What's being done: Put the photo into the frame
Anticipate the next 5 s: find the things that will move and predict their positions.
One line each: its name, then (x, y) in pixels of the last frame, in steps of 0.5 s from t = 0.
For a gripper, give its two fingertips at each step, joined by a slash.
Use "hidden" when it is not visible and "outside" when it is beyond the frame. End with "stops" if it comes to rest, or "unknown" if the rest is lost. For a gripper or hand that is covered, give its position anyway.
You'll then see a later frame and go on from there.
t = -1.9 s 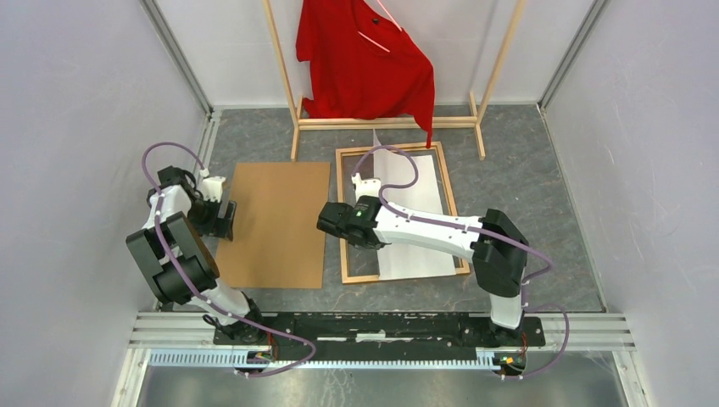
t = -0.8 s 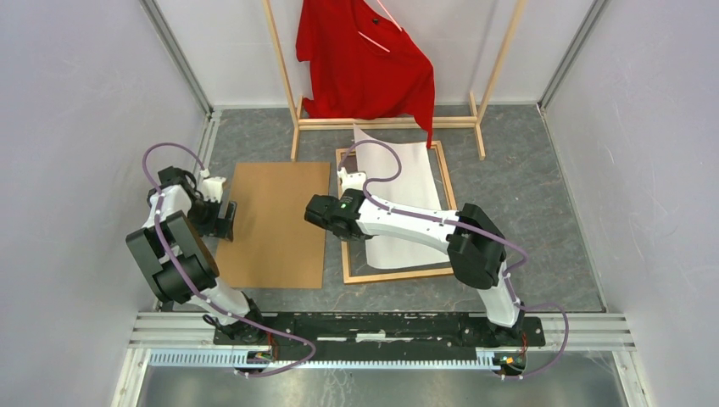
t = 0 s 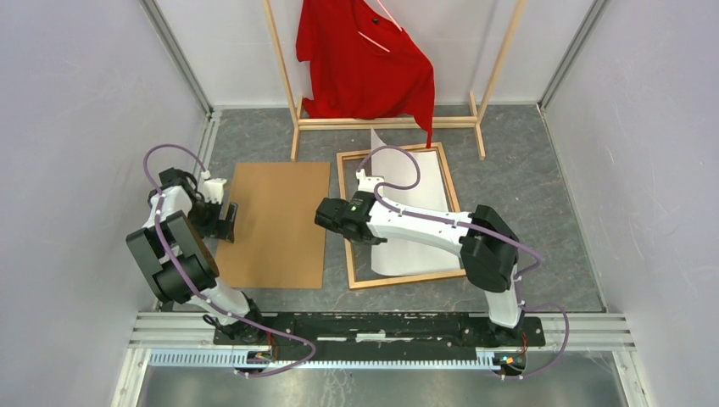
robot's right gripper: (378, 234)/(378, 234) (377, 230)/(377, 230) (383, 233)/(383, 233) (385, 236)/(385, 236) (383, 236)/(383, 236) (377, 243)/(389, 240) (358, 240)/(386, 234) (346, 225)/(370, 220) (343, 197)/(349, 196) (328, 173)/(330, 172) (335, 166)/(336, 165)

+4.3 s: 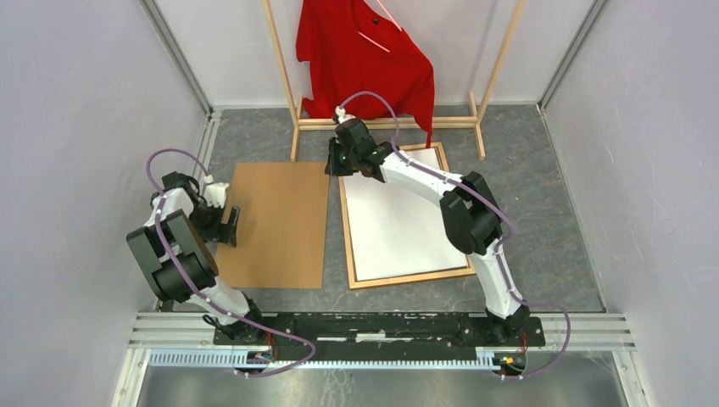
robot's left gripper: (208, 241)/(235, 245) (209, 242)/(235, 246) (207, 243)/(234, 247) (206, 243)/(233, 247) (205, 244)/(233, 248) (205, 244)/(232, 248) (204, 244)/(232, 248) (178, 235)/(208, 236) (190, 244)/(218, 245) (195, 241)/(222, 244) (192, 236)/(217, 241)
robot's right gripper: (327, 171)/(330, 171) (332, 171)/(334, 171) (338, 164)/(340, 164) (341, 162)/(342, 162) (347, 158)/(348, 158) (356, 161)/(358, 161) (359, 159)/(364, 159) (314, 181)/(335, 178) (309, 238)/(333, 234) (305, 237)/(329, 235) (300, 235)/(320, 239)

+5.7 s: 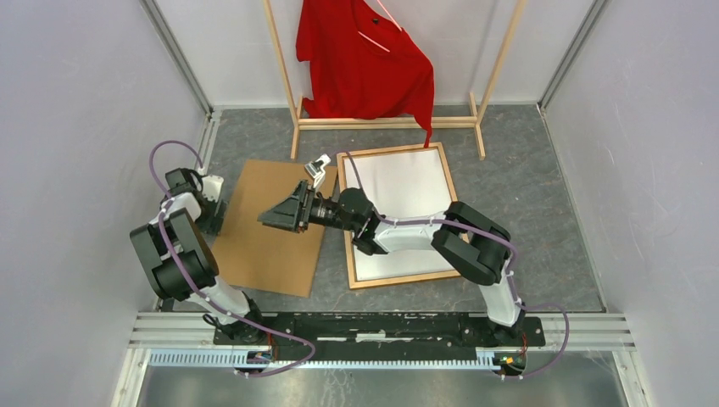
brown backing board: (275, 225) (275, 225) (275, 225) (275, 225) (274, 225) (270, 222) (267, 213) (277, 172) (283, 154) (282, 166) (278, 166)
robot's left gripper: (192, 229)/(217, 235) (194, 228)/(219, 234) (195, 228)/(220, 234) (196, 229)/(221, 235) (198, 230)/(221, 235) (197, 229)/(219, 235) (194, 226)/(222, 235) (214, 182)/(239, 205) (238, 197)/(251, 233) (247, 209)/(253, 240) (253, 204)/(255, 214)
robot's right gripper: (260, 216)/(264, 220) (281, 231)/(303, 231) (313, 252)/(338, 249) (302, 238)/(326, 240) (301, 237)/(319, 243) (295, 233)/(307, 237) (295, 224)/(295, 224) (298, 179)/(298, 179) (306, 154)/(306, 154) (305, 176)/(305, 176) (306, 181)/(306, 181)

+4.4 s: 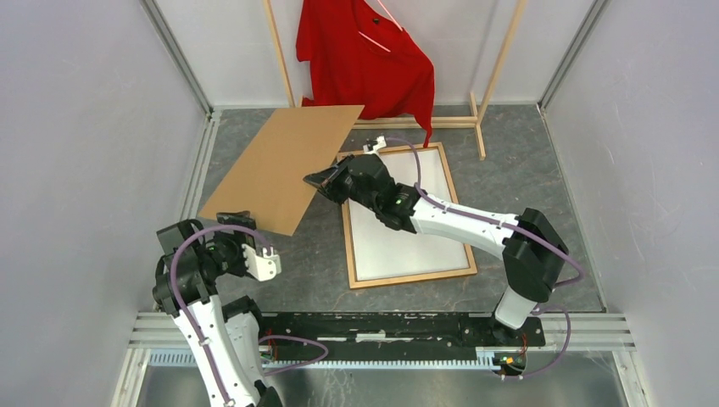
brown backing board: (282, 166) (278, 166) (267, 157) (256, 146) (261, 167) (262, 183) (260, 181) (264, 163) (282, 138) (308, 155) (320, 170)
robot's left gripper: (249, 212)/(255, 245) (251, 201)/(255, 222) (250, 199)/(250, 199) (231, 171)/(231, 171) (237, 185)/(237, 185) (244, 193)/(244, 193) (243, 194)/(243, 194) (228, 143)/(241, 181) (190, 95)/(226, 123) (198, 112)/(231, 136) (237, 197)/(257, 226)
robot's right gripper: (308, 176)/(308, 176) (303, 176)/(303, 176) (300, 181)/(303, 189) (312, 188)/(332, 181) (351, 200)/(360, 164) (325, 205)/(324, 173) (313, 191)/(313, 184) (310, 173)/(310, 173) (304, 137)/(304, 137) (338, 141)/(338, 141) (347, 168)/(347, 168)

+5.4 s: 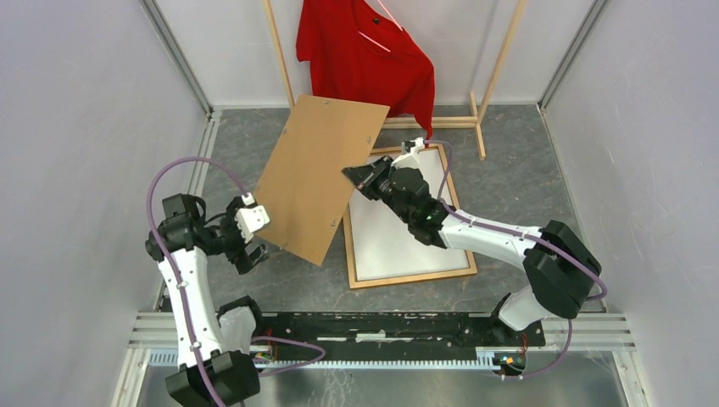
brown backing board: (318, 177) (313, 177) (313, 182) (322, 190) (357, 187) (385, 203) (403, 202) (408, 194) (408, 202) (402, 209) (393, 213)
robot's left gripper: (254, 223)/(269, 254) (264, 225)/(276, 257) (260, 219)/(272, 250) (256, 219)/(268, 249) (259, 216)/(271, 247) (262, 218)/(272, 248) (263, 217)/(272, 247) (264, 218)/(272, 247) (266, 220)/(273, 250) (270, 217)/(277, 247) (276, 211)/(286, 238)
robot's right gripper: (346, 169)/(346, 169) (342, 169)/(342, 169) (342, 179)/(342, 179) (343, 186)/(343, 186) (389, 173)/(389, 173) (421, 182)/(421, 182) (438, 182)/(438, 182) (442, 167)/(442, 167) (440, 179)/(440, 179) (433, 187)/(433, 187) (419, 187)/(419, 187)

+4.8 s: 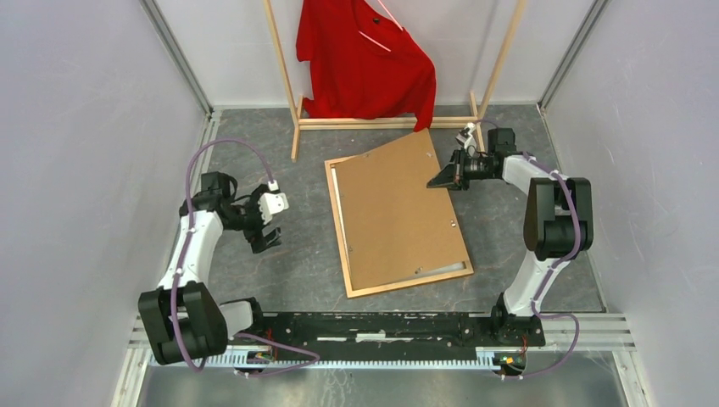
wooden picture frame: (394, 217) (386, 222) (381, 225) (381, 225) (381, 225) (377, 225) stops
brown backing board: (397, 210) (387, 216) (382, 223) (381, 225) (381, 225) (377, 225) stops
robot's left gripper: (272, 213)/(281, 242) (283, 206)/(294, 231) (289, 207)/(301, 232) (285, 207)/(298, 231) (289, 210)/(303, 232) (295, 187)/(311, 206) (291, 181)/(308, 201) (272, 198)/(289, 215) (293, 215)/(303, 224) (302, 223)/(307, 228) (304, 226)/(308, 230)
robot's right gripper: (428, 186)/(428, 186) (415, 189)/(417, 191) (401, 200)/(419, 205) (412, 193)/(436, 191) (430, 223)/(454, 224) (414, 245)/(433, 247) (424, 227)/(451, 230) (382, 232)/(403, 230) (300, 256)/(320, 247) (295, 257)/(315, 248) (304, 256)/(324, 248)

